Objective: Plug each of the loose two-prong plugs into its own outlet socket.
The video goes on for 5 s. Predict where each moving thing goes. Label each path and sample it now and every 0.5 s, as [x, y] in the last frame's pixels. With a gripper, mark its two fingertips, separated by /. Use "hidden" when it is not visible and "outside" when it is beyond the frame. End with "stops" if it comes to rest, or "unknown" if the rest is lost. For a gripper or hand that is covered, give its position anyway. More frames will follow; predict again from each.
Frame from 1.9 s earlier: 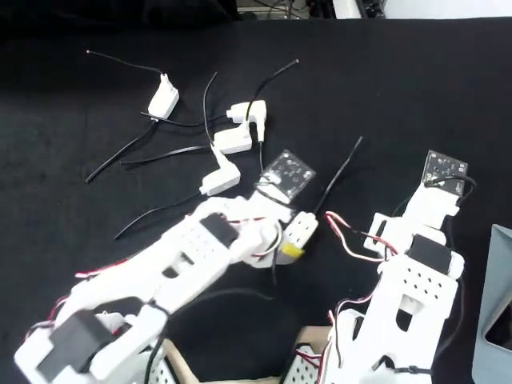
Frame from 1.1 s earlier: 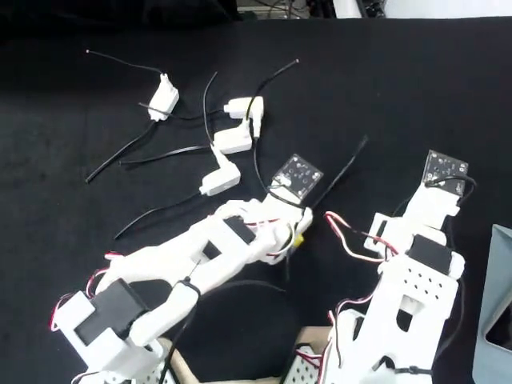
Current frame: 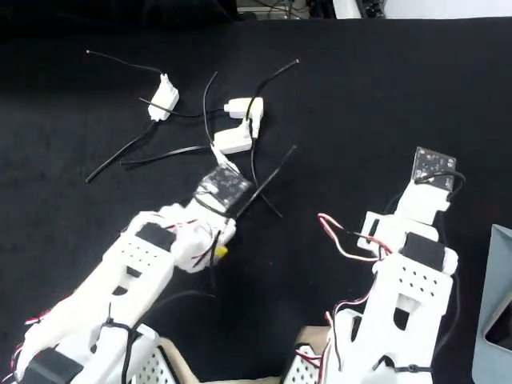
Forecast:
white two-prong plug with black cord: hidden hidden hidden hidden hidden hidden hidden [251, 196] [217, 219] [220, 223] [220, 222]
left gripper: [203, 232]/[226, 250] [176, 228]/[217, 243] [118, 231]/[166, 231] [102, 234]/[151, 227] [102, 234]/[151, 227] [102, 234]/[151, 227] [100, 229]/[149, 221] [103, 206]/[153, 196] [141, 196]/[191, 203] [121, 199]/[173, 199] [81, 208]/[130, 192]
right gripper: [406, 230]/[417, 232] [374, 226]/[386, 226] [334, 218]/[346, 217] [318, 226]/[330, 223] [318, 236]/[330, 233] [318, 219]/[329, 216] [307, 203]/[318, 199] [248, 200]/[258, 194] [213, 223]/[222, 215] [215, 227]/[225, 219] [216, 226]/[225, 218]

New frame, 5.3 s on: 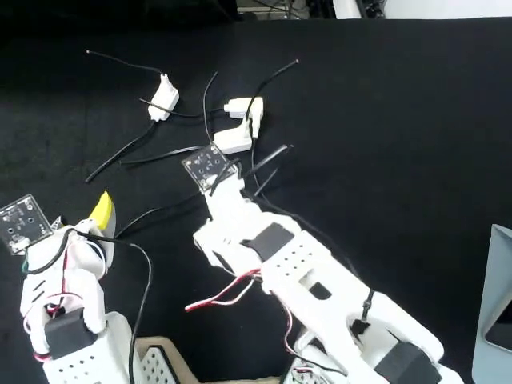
white outlet socket with black cord: [214, 236] [214, 236] [214, 236] [223, 241] [226, 234] [230, 210] [231, 198] [222, 212] stops
white two-prong plug with black cord: [220, 221] [219, 224] [218, 230] [221, 232] [213, 222] [208, 192] [206, 178] [201, 197] stops
left gripper: [61, 216]/[106, 191] [61, 216]/[106, 191] [60, 216]/[105, 191] [60, 216]/[105, 191] [61, 216]/[105, 192] [62, 217]/[107, 193] [62, 218]/[107, 194] [66, 218]/[98, 200] [76, 215]/[82, 212] [93, 213]/[99, 211] [115, 214]/[122, 213]
right gripper: [215, 225]/[225, 217] [214, 228]/[224, 220] [213, 234]/[223, 226] [216, 236]/[225, 228] [209, 226]/[219, 218] [204, 196]/[214, 188] [207, 180]/[221, 169] [230, 198]/[251, 186] [275, 208]/[297, 201] [292, 217]/[310, 216] [301, 228]/[314, 227]

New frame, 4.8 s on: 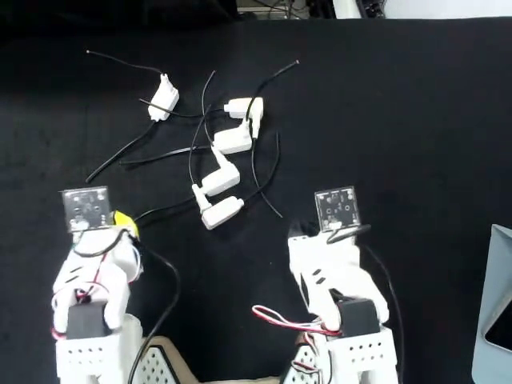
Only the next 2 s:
left gripper: [110, 213]/[116, 211] [124, 217]/[130, 216] [131, 242]/[138, 242] stops
right gripper: [296, 222]/[311, 222] [309, 237]/[319, 235] [316, 246]/[322, 245] stops

